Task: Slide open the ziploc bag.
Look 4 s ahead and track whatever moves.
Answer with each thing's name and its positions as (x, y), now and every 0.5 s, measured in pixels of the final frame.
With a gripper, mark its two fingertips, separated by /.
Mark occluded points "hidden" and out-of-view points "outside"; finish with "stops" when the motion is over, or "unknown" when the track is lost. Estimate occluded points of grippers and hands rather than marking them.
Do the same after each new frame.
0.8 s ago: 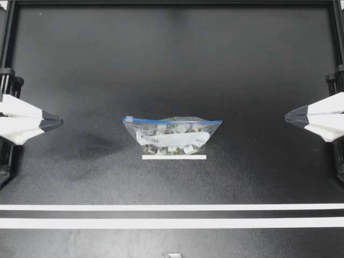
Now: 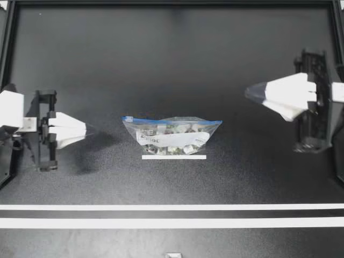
robot's left gripper: (92, 126)/(92, 126) (118, 111)/(121, 133) (128, 113)/(130, 126) (131, 120)/(131, 120) (132, 120)/(132, 121) (132, 120)/(132, 121) (132, 120)/(132, 121) (129, 121)/(130, 121) (127, 121)/(127, 121)
robot's right gripper: (254, 91)/(254, 91) (213, 85)/(215, 67) (169, 101)/(172, 73) (140, 131)/(140, 97) (140, 137)/(139, 106) (142, 128)/(142, 114) (148, 124)/(148, 120) (183, 123)/(183, 120) (220, 117)/(220, 114)

